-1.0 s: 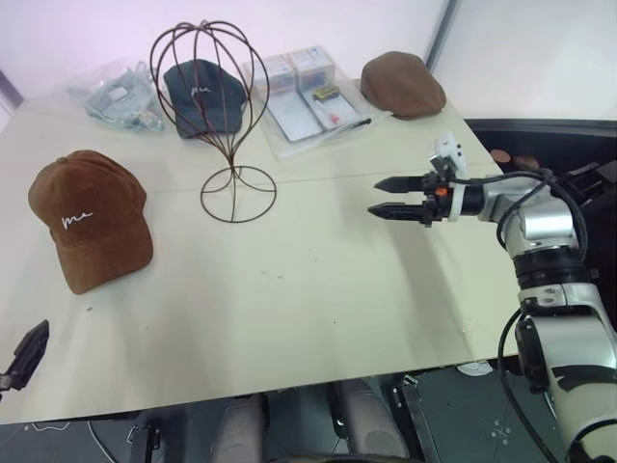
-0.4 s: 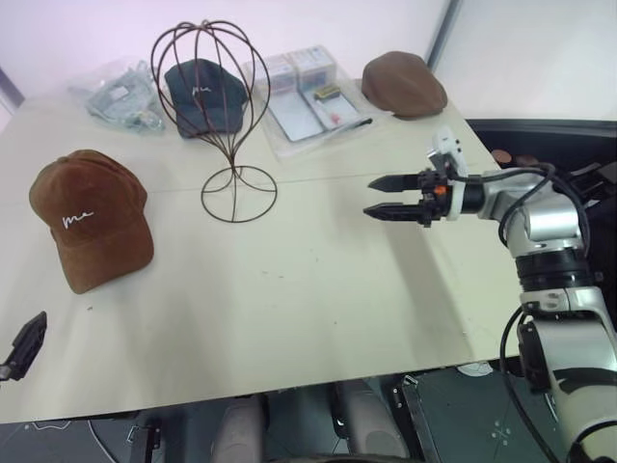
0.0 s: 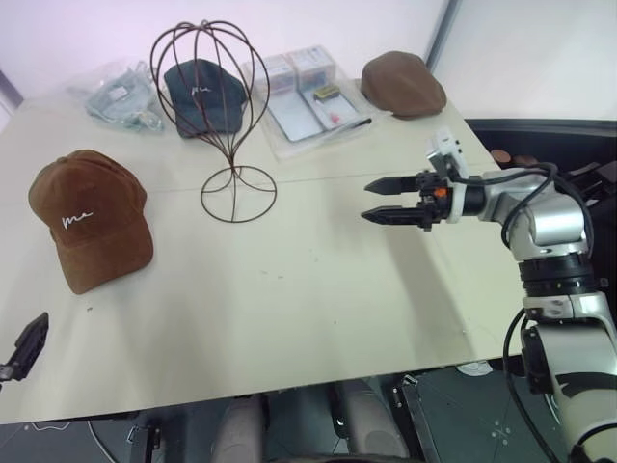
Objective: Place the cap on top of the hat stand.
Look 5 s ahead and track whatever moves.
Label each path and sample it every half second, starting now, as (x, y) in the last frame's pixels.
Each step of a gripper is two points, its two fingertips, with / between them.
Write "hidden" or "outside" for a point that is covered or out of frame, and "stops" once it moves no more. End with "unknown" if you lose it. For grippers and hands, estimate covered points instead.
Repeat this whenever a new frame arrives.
brown baseball cap: (91, 219) (91, 219) (91, 219) (98, 218) (110, 215) (122, 207) (128, 197) (130, 192) (135, 196) (141, 200) (143, 200)
left gripper: (45, 312)/(48, 318) (16, 334)/(18, 340) (28, 281)/(54, 313) (57, 261)/(84, 297) (79, 252)/(101, 284) (89, 246)/(106, 272) (96, 249)/(100, 253) (98, 241)/(103, 249) (103, 242)/(114, 254) (108, 242)/(124, 259) (112, 242)/(126, 256)
right gripper: (363, 189)/(361, 214) (353, 185)/(352, 213) (344, 183)/(344, 214) (342, 183)/(342, 214) (341, 186)/(342, 219) (335, 204)/(342, 240) (334, 205)/(339, 242) (334, 206)/(337, 241) (336, 204)/(339, 240) (339, 203)/(340, 238) (342, 202)/(342, 236)

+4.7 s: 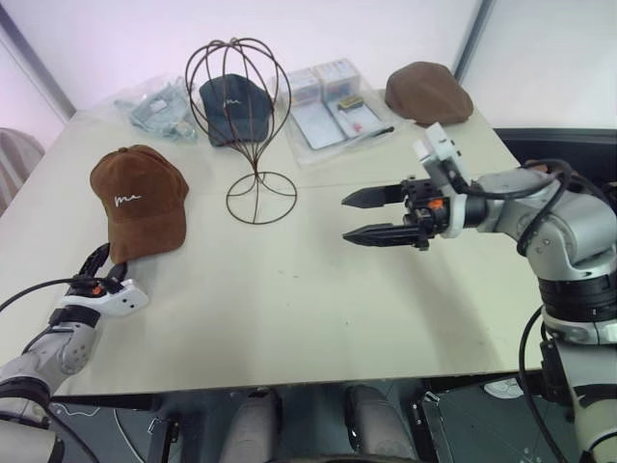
brown baseball cap: (142, 201) (145, 200) (147, 200) (129, 161) (88, 66) (100, 0) (187, 3) (230, 33) (233, 69) (235, 90) (235, 102)
left gripper: (109, 243)/(126, 260) (115, 241)/(126, 254) (120, 239)/(126, 247) (95, 206)/(101, 211) (40, 141)/(50, 145) outside (118, 25)/(127, 32) (167, 77)/(176, 85) (174, 111)/(195, 133) (158, 128)/(204, 168) (142, 180)/(192, 211)
right gripper: (341, 202)/(342, 236) (342, 202)/(342, 236) (343, 202)/(341, 236) (347, 196)/(344, 229) (359, 175)/(355, 207) (389, 125)/(383, 155) (424, 65)/(420, 90) (424, 72)/(420, 95) (422, 73)/(417, 96) (420, 74)/(413, 97) (416, 103)/(410, 127)

